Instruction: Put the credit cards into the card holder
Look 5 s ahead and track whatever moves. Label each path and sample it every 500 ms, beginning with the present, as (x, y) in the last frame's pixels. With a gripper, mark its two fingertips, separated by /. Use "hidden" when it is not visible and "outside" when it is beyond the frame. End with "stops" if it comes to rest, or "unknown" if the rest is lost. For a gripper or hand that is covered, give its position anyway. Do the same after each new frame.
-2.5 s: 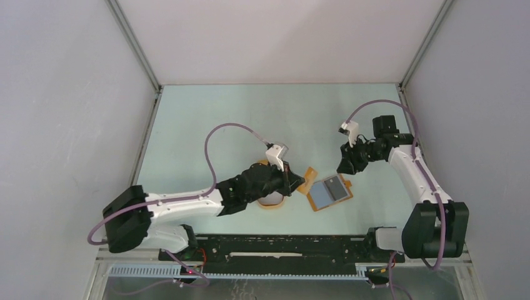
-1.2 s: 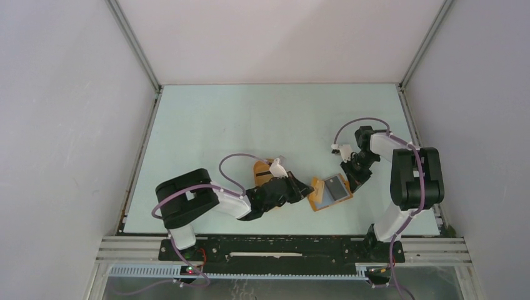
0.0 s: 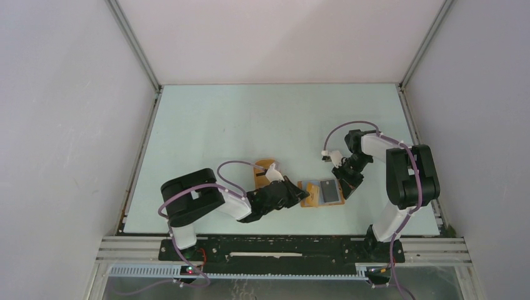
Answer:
orange credit card: (311, 196) (312, 195) (314, 194) (315, 194) (316, 194) (317, 193) (319, 191) stops
robot's left gripper: (308, 193)/(308, 193) (308, 193)/(308, 193) (311, 192)/(311, 192) (312, 192)/(312, 192) (313, 192)/(313, 192) (313, 192)/(313, 192) (315, 190)/(315, 190) (317, 189)/(317, 189) stops

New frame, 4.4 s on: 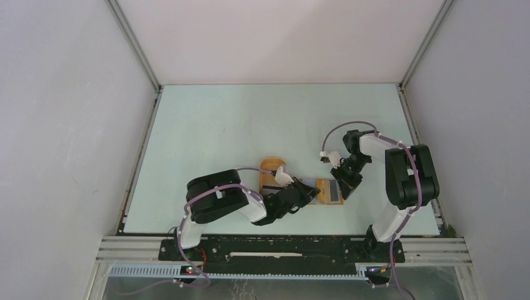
robot's right gripper: (344, 199)/(344, 199) (344, 199)/(344, 199) (344, 199)/(344, 199) (344, 194)/(346, 192) (324, 178)/(324, 177) (322, 182)/(322, 182) (314, 177)/(314, 177) (310, 181)/(310, 181) (311, 184)/(311, 184) (316, 182)/(316, 182) (315, 180)/(315, 180)

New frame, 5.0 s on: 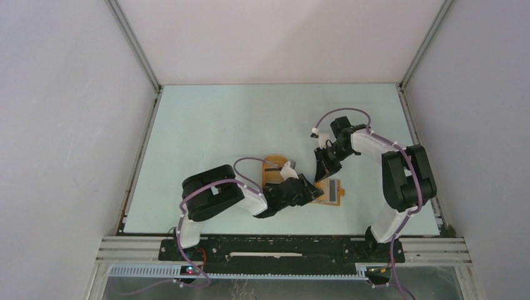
robot's left gripper: (319, 193)/(322, 192) (319, 194)/(323, 192) (319, 194)/(322, 192) (318, 194)/(320, 193) (323, 192)/(326, 192) (319, 187)/(324, 187) (265, 156)/(287, 163) (230, 172)/(250, 172) (223, 177)/(243, 173) stops
robot's right gripper: (316, 180)/(316, 180) (313, 184)/(313, 184) (319, 186)/(319, 186) (325, 183)/(325, 183) (335, 179)/(335, 179) (342, 167)/(342, 166) (311, 175)/(312, 153) (273, 177)/(275, 166) (271, 186)/(274, 177) (272, 190)/(275, 181) (273, 193)/(276, 187)

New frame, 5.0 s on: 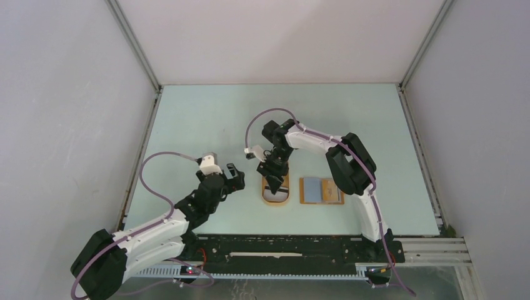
white credit card: (276, 194) (275, 195) (275, 196) (274, 197) (274, 197) (274, 197) (274, 196) (274, 194) (274, 192) (275, 190) (276, 175)
robot's right gripper: (273, 193)/(276, 187) (271, 195)/(273, 190) (270, 197)/(271, 193) (268, 203)/(270, 197) (268, 203)/(270, 199) (269, 202)/(271, 198) (270, 199)/(272, 195) (272, 194)/(274, 192) (273, 191)/(275, 189) (275, 188)/(275, 188) (275, 172)/(275, 172)

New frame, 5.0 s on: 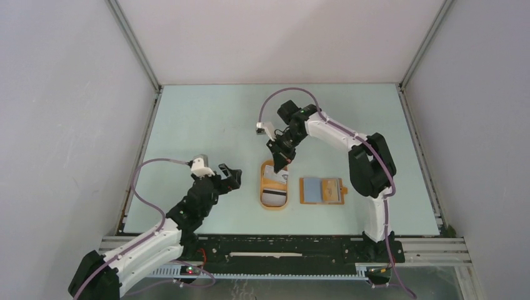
white credit card: (276, 174) (285, 171) (298, 165) (301, 165) (301, 168) (301, 171) (301, 181) (304, 183) (321, 178) (323, 181) (326, 183)
robot's left gripper: (221, 175)/(239, 170) (240, 169)/(253, 173) (268, 166)/(278, 175) (287, 154)/(290, 159) (294, 159)/(294, 159) (294, 166)/(294, 166) (296, 175)/(296, 175) (291, 169)/(294, 173) (295, 179)/(300, 184) (300, 190)/(307, 195) (304, 191)/(313, 199)
robot's right gripper: (275, 172)/(275, 172) (285, 167)/(285, 167) (304, 162)/(304, 162) (304, 160)/(304, 160) (304, 160)/(304, 160) (307, 165)/(306, 158) (303, 175)/(303, 172) (307, 172)/(307, 172) (328, 168)/(328, 168) (335, 172)/(335, 172) (334, 176)/(334, 176)

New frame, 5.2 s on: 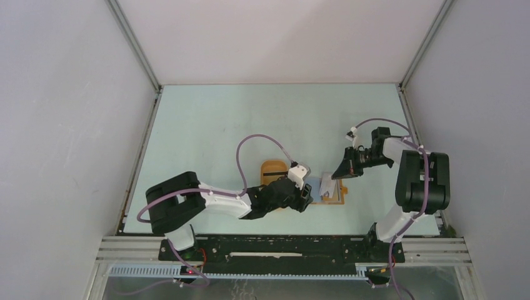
white credit card: (327, 185) (326, 185) (325, 186) (322, 189) (319, 192) (317, 194) (317, 195) (314, 195) hidden hidden hidden
robot's left gripper: (302, 191)/(312, 199) (301, 190)/(312, 197) (301, 188)/(310, 198) (307, 187)/(314, 201) (306, 192)/(312, 206) (301, 184)/(310, 194) (299, 190)/(307, 199) (299, 190)/(307, 198) (300, 190)/(309, 198) (310, 196)/(317, 203) (324, 194)/(333, 199)
robot's right gripper: (332, 177)/(332, 177) (330, 178)/(330, 178) (328, 178)/(328, 178) (327, 181)/(327, 181) (324, 184)/(324, 184) (319, 183)/(319, 183) (319, 185)/(319, 185) (315, 185)/(315, 185) (313, 186)/(313, 186) stops

